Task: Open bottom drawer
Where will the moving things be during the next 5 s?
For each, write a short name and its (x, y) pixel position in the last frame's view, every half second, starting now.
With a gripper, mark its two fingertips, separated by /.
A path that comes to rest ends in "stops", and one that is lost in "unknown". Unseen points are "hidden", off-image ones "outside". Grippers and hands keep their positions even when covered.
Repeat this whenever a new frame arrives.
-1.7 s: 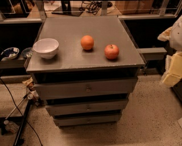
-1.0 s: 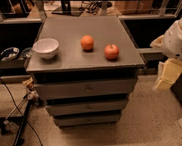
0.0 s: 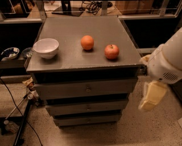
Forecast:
robot gripper: (142, 109)/(140, 60) (135, 116)/(134, 68) (120, 126)/(122, 80) (119, 127)/(121, 82) (115, 131)/(116, 88) (109, 136)/(111, 96) (105, 138)/(108, 101) (102, 140)/(106, 105) (99, 139)/(105, 108) (98, 139)/(104, 109) (97, 138)/(103, 110)

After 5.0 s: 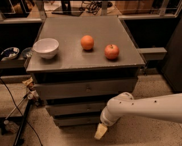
robot gripper: (97, 138)/(103, 110) (97, 139)/(105, 110) (98, 139)/(106, 111) (98, 140)/(105, 112) (97, 140)/(104, 113) (98, 140)/(105, 114) (98, 139)/(104, 114) (96, 137)/(101, 113) (94, 135)/(99, 114) (93, 134)/(98, 114) (93, 134)/(97, 115)

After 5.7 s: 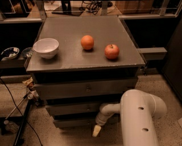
robot gripper: (94, 136)/(98, 116) (98, 139)/(102, 117) (99, 139)/(103, 117) (98, 138)/(103, 117) (97, 135)/(101, 115) (97, 135)/(101, 116) (95, 135)/(100, 116) (95, 136)/(99, 117) (97, 138)/(100, 118) (100, 141)/(102, 120) (103, 143)/(104, 121)

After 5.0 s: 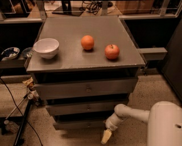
robot gripper: (103, 143)/(104, 121) (101, 139)/(103, 118) (98, 137)/(102, 116) (99, 137)/(103, 116) (100, 136)/(104, 116) (100, 136)/(104, 116) (100, 136)/(106, 117) (97, 134)/(104, 116) (95, 132)/(102, 115) (95, 134)/(101, 116) (95, 133)/(100, 117)

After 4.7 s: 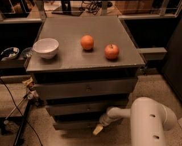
robot gripper: (94, 134)/(101, 116) (95, 133)/(100, 117) (96, 130)/(99, 119) (97, 126)/(98, 121) (97, 125)/(98, 122) (97, 125)/(98, 122) (97, 125)/(98, 122) (97, 125)/(98, 122) (97, 125)/(98, 123) (99, 127)/(100, 124) (100, 130)/(101, 127)

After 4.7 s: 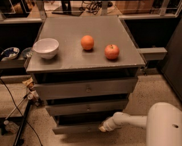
robot gripper: (99, 129)/(100, 125) (101, 131)/(101, 127) (100, 135)/(104, 126) (99, 139)/(107, 121) (97, 140)/(106, 119) (96, 139)/(105, 119) (97, 140)/(106, 120) (98, 142)/(107, 121) stops

